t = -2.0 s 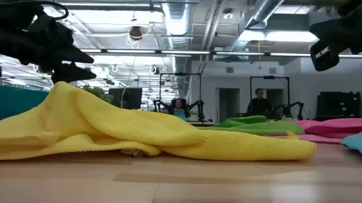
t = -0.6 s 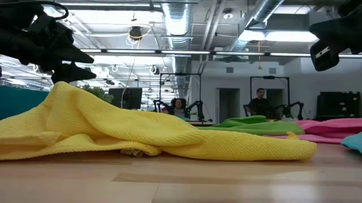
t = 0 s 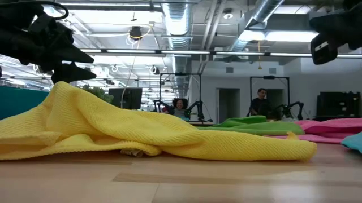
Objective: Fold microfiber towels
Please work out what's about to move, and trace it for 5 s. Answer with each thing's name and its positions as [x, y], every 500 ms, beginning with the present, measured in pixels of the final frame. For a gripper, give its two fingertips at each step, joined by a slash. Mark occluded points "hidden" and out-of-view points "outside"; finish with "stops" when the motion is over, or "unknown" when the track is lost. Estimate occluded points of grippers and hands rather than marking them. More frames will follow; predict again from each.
robot's left gripper: [96, 77]/[93, 64] [98, 75]/[97, 60] [96, 77]/[102, 64] [91, 73]/[99, 59] [113, 35]/[115, 17] [160, 40]/[167, 27] [172, 78]/[176, 67] [171, 82]/[175, 73] [176, 90]/[179, 83] [173, 108]/[179, 104] [172, 106]/[179, 101]
robot's right gripper: [311, 22]/[309, 24] [312, 6]/[310, 9] [300, 15]/[298, 17] [286, 29]/[286, 30] [281, 20]/[283, 23] [260, 49]/[263, 52] [264, 86]/[264, 86] [259, 107]/[258, 106] [257, 111]/[256, 110] stops

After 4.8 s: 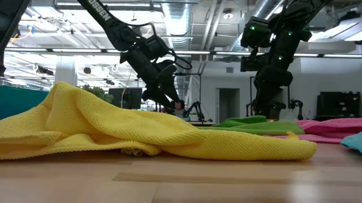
green microfiber towel: [244, 126] [244, 126] [244, 126] [244, 126] [244, 126] [244, 126] [244, 126] [244, 126] [244, 126] [243, 126] [233, 126]
robot's left gripper: [172, 107]/[179, 102] [172, 106]/[179, 102] [171, 121]/[179, 118] [175, 124]/[182, 123] [175, 125]/[181, 126] [175, 127]/[177, 127] [180, 124]/[180, 124] [175, 117]/[176, 117] [171, 130]/[180, 128] [171, 131]/[178, 130] [171, 128]/[171, 128]
robot's right gripper: [258, 111]/[256, 110] [258, 111]/[256, 110] [256, 111]/[255, 110] [254, 110]/[253, 109] [252, 109]/[251, 108] [250, 108]/[250, 108] [245, 100]/[246, 100] [247, 86]/[249, 87] stops

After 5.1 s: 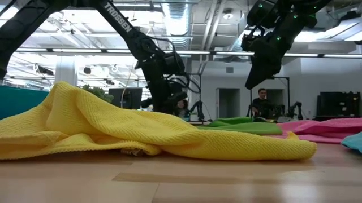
green microfiber towel: [231, 126] [225, 125] [224, 125] [224, 125] [223, 125] [224, 125] [224, 125] [223, 125] [224, 119] [222, 109] [221, 100]
robot's left gripper: [171, 124]/[172, 124] [167, 112]/[167, 112] stops
robot's right gripper: [247, 87]/[249, 89] [245, 91]/[247, 93] [240, 116]/[243, 117] [243, 118]/[241, 117] [246, 130]/[243, 128] [241, 119]/[239, 118] [243, 131]/[241, 128] [239, 127]/[238, 126] [232, 112]/[232, 112] [232, 76]/[232, 76] [237, 46]/[238, 46]

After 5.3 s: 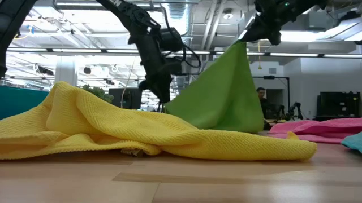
green microfiber towel: [224, 100] [226, 102] [227, 104] [228, 105] [229, 104] [229, 99] [231, 95] [242, 98] [255, 104] [264, 107] [265, 107]
robot's left gripper: [168, 104]/[168, 104] [169, 79]/[170, 79] [173, 79]/[178, 77] [200, 93]/[202, 91] [212, 101]/[213, 99] [212, 102]/[211, 100] [213, 102]/[212, 101] [210, 109]/[208, 107] [210, 111]/[210, 107] [217, 106]/[218, 104] [216, 125]/[218, 123]
robot's right gripper: [241, 42]/[242, 42] [242, 48]/[242, 49] [241, 47]/[242, 47] [244, 48]/[244, 49] [244, 43]/[244, 44] [246, 37]/[246, 38] [250, 26]/[250, 28] [260, 15]/[259, 17] [285, 37]/[284, 38] [291, 51]/[290, 53] [293, 49]/[292, 51]

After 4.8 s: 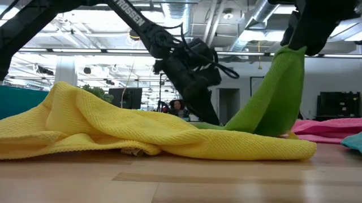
green microfiber towel: [265, 107] [265, 107] [265, 107] [265, 107] [258, 104] [231, 93] [205, 82] [199, 83] [199, 88] [199, 94] [199, 103]
robot's left gripper: [216, 126]/[218, 124] [219, 131]/[221, 128] [225, 126]/[227, 122] [221, 127]/[221, 127] [218, 106]/[218, 106] [187, 53]/[187, 53] [160, 29]/[160, 29] [159, 31]/[159, 31] [156, 34]/[156, 34] [151, 67]/[151, 67] [139, 79]/[139, 79]
robot's right gripper: [293, 49]/[292, 51] [293, 49]/[292, 51] [293, 49]/[292, 51] [293, 49]/[292, 51] [288, 49]/[287, 51] [256, 31]/[256, 32] [246, 27]/[247, 28] [233, 24]/[233, 24] [233, 28]/[234, 28] [244, 60]/[244, 60] [255, 71]/[256, 72]

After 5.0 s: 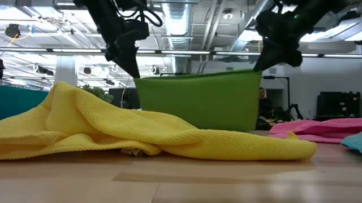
green microfiber towel: [199, 103] [201, 104] [203, 110] [200, 116] [199, 116] [199, 112] [202, 113] [206, 110] stops
robot's left gripper: [139, 79]/[139, 79] [142, 78]/[142, 78] [148, 93]/[148, 93] [149, 100]/[149, 100] [149, 92]/[149, 92] [149, 95]/[149, 95] [150, 91]/[150, 91] [153, 93]/[153, 93] [154, 93]/[154, 93] [156, 85]/[156, 85] [153, 85]/[153, 85]
robot's right gripper: [255, 71]/[256, 72] [254, 76]/[255, 76] [249, 87]/[250, 87] [246, 107]/[247, 108] [247, 89]/[247, 90] [249, 95]/[250, 96] [254, 90]/[255, 90] [254, 78]/[254, 79] [257, 89]/[258, 90] [262, 79]/[263, 79] [256, 82]/[257, 82]

